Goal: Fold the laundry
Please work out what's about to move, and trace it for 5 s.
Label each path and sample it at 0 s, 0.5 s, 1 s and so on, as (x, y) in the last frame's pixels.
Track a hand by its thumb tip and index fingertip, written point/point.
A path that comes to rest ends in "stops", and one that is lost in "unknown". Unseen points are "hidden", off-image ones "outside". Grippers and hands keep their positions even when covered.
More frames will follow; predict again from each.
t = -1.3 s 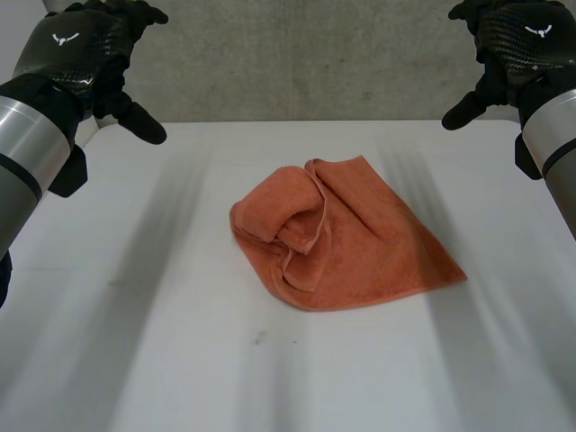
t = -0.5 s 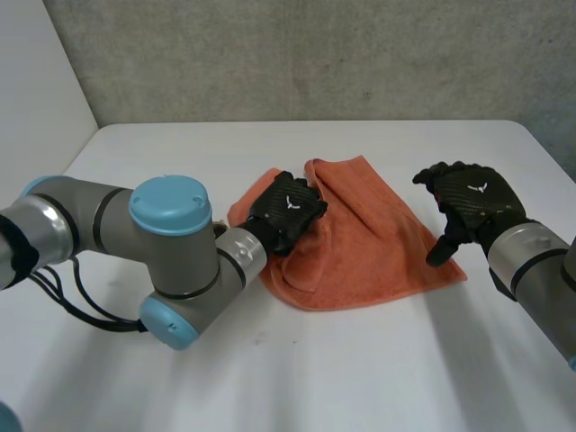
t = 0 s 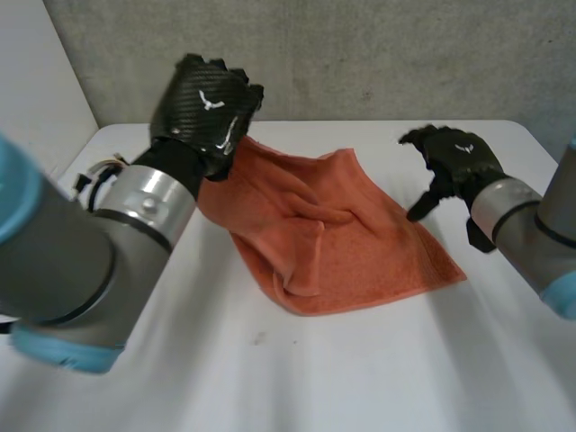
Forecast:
orange towel: (324, 229) (322, 182) (321, 135) (324, 112) (345, 188) (342, 244) (306, 134) (286, 97) (283, 175) (280, 254) (281, 252)
left hand: (232, 158)/(258, 101) (205, 116)/(224, 66) (178, 74)/(189, 31) (170, 64)/(180, 23) (240, 185)/(274, 122) (257, 228)/(284, 174) (211, 112)/(224, 76) (189, 91)/(202, 56) (192, 181)/(211, 142) (196, 270)/(220, 228) (191, 257)/(213, 218)
right hand: (410, 217)/(400, 140) (421, 145)/(411, 90) (432, 74)/(421, 40) (432, 37)/(418, 18) (387, 142)/(364, 108) (372, 217)/(345, 176) (392, 108)/(375, 79) (399, 76)/(386, 51) (389, 169)/(371, 137) (380, 262)/(357, 222) (382, 263)/(360, 223)

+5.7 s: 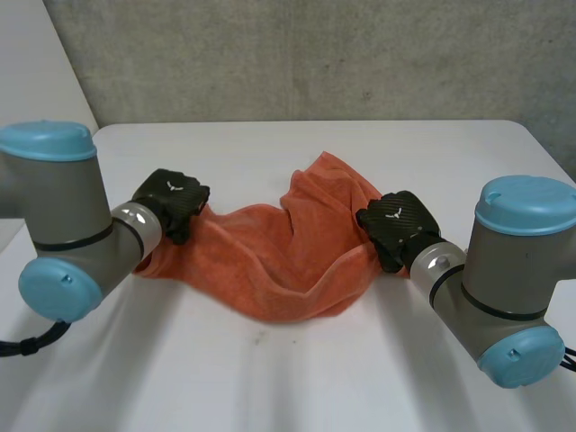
orange towel: (284, 248) (287, 256) (273, 104) (300, 176) (323, 237) (320, 230) (319, 227) (318, 223) (318, 222) (312, 212) (303, 177)
left hand: (184, 239)/(203, 203) (183, 270)/(204, 231) (120, 30)/(125, 5) (143, 175)/(148, 142) (137, 215)/(140, 188) (113, 211)/(117, 185) (116, 213)/(119, 188) (117, 214)/(120, 189) (119, 217)/(122, 192) (107, 203)/(111, 175) (90, 163)/(95, 131)
right hand: (385, 265)/(363, 224) (380, 271)/(357, 230) (418, 29)/(409, 4) (397, 210)/(378, 158) (430, 273)/(407, 210) (463, 301)/(438, 259) (462, 285)/(445, 247) (462, 266)/(453, 244) (464, 262)/(454, 236) (498, 231)/(488, 209) (538, 179)/(526, 155)

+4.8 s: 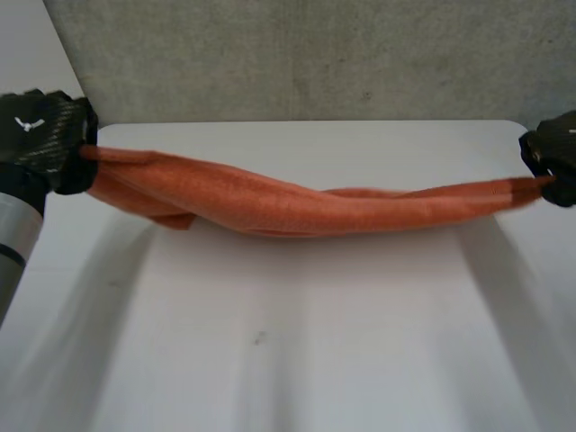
orange towel: (304, 199) (301, 144) (298, 90) (316, 175) (330, 238) (330, 228) (328, 239) (327, 249) (327, 242) (328, 231) (333, 225)
left hand: (86, 179)/(92, 147) (95, 140)/(99, 109) (104, 101)/(106, 71) (108, 202)/(114, 175) (129, 247)/(139, 221) (151, 208)/(162, 181) (133, 249)/(147, 221) (115, 291)/(132, 262) (125, 271)/(141, 242) (143, 235)/(156, 207) (152, 227)/(166, 201)
right hand: (548, 193)/(535, 170) (524, 157)/(514, 132) (499, 120)/(493, 94) (524, 217)/(505, 193) (528, 258)/(503, 233) (507, 215)/(488, 189) (525, 253)/(501, 228) (543, 291)/(515, 267) (530, 283)/(503, 258) (510, 264)/(486, 238) (500, 266)/(473, 239)

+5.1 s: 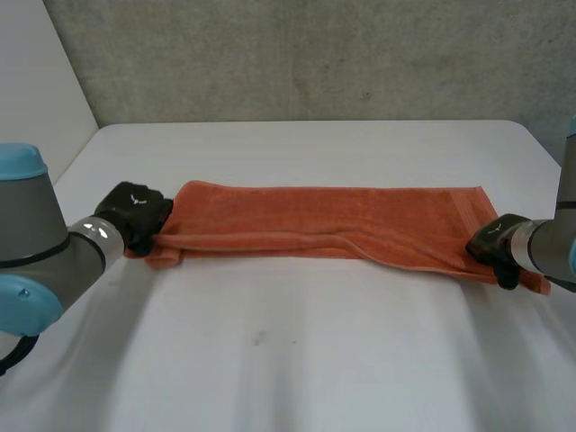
orange towel: (337, 229) (315, 50) (312, 201) (328, 232) (335, 252) (330, 231) (316, 160) (321, 187) (322, 76) (313, 221) (330, 276)
left hand: (148, 247)/(164, 222) (85, 3)/(90, 0) (153, 225)/(162, 198) (139, 251)/(152, 225) (125, 277)/(137, 247) (98, 244)/(103, 213) (46, 110)/(43, 81) (106, 203)/(108, 181) outside (140, 242)/(147, 217) (107, 308)/(121, 281)
right hand: (505, 283)/(475, 257) (557, 11)/(553, 0) (473, 225)/(459, 198) (512, 259)/(492, 232) (532, 280)/(508, 254) (547, 242)/(527, 213) outside (537, 200)/(516, 175) outside (496, 251)/(474, 221) (573, 328)/(539, 300)

